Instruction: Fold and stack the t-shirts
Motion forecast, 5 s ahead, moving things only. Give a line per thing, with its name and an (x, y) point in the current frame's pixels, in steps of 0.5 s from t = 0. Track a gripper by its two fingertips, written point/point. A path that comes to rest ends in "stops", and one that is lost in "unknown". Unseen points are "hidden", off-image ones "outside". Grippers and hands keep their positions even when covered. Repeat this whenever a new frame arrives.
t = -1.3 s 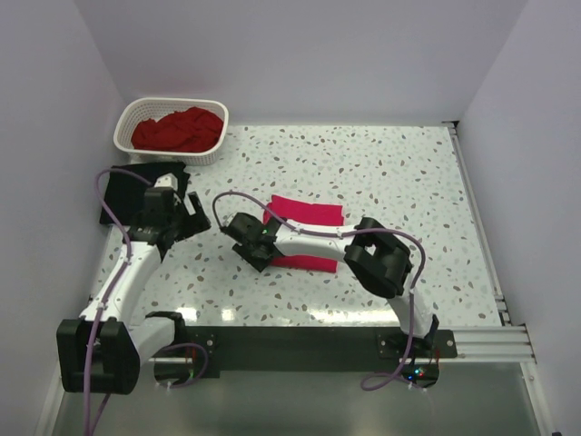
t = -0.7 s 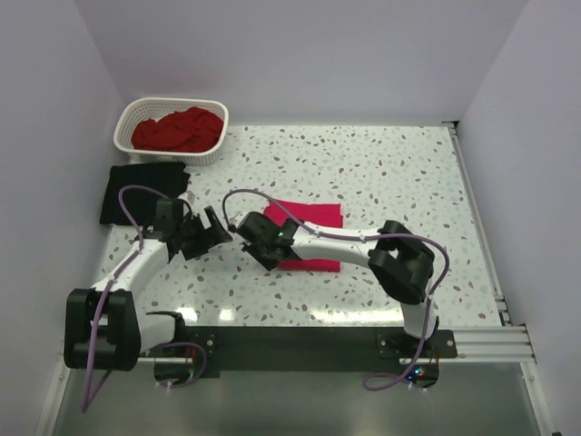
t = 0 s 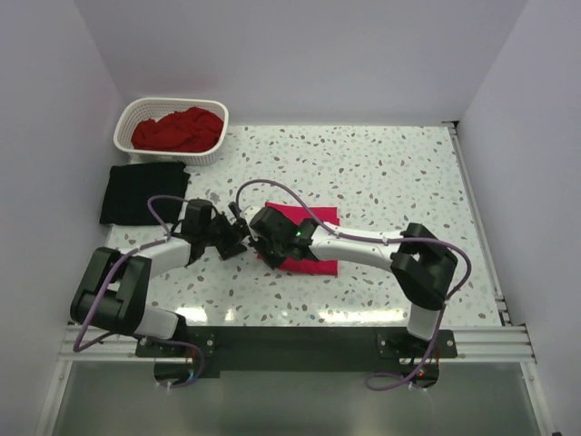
folded crimson t-shirt: (300, 239) (298, 239) (293, 241) (274, 235) (231, 218) (188, 201) (164, 189) (154, 189) (149, 190) stops
robot's left gripper: (246, 247)/(263, 231) (261, 242)/(276, 227) (265, 239)/(266, 238) (245, 229)/(245, 229) (202, 201)/(202, 201) (168, 178)/(168, 178) (137, 156)/(137, 156) (121, 181)/(121, 181) (117, 179)/(117, 179) (104, 183)/(120, 180) (120, 180)/(149, 164)
robot's right gripper: (266, 260)/(266, 260) (266, 260)/(266, 260) (263, 260)/(265, 258) (270, 260)/(293, 243) (316, 254)/(345, 241) (319, 257)/(347, 243) (318, 255)/(346, 241) (321, 258)/(349, 244) (321, 259)/(349, 245) (321, 260)/(349, 246) (328, 235)/(359, 226)

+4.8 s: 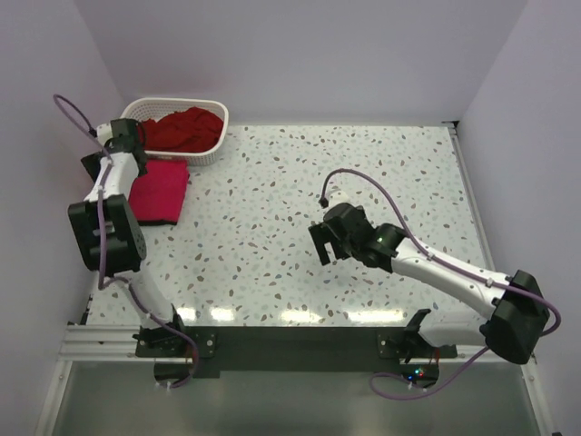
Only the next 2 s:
robot's left gripper: (100, 191)/(127, 179) (162, 175)/(195, 165) (87, 198)/(126, 177) (80, 216)/(117, 191) (103, 216)/(139, 196)
robot's right gripper: (323, 251)/(352, 237) (364, 209)/(398, 211) (449, 203)/(490, 215) (443, 215)/(484, 225) (435, 216)/(475, 224)

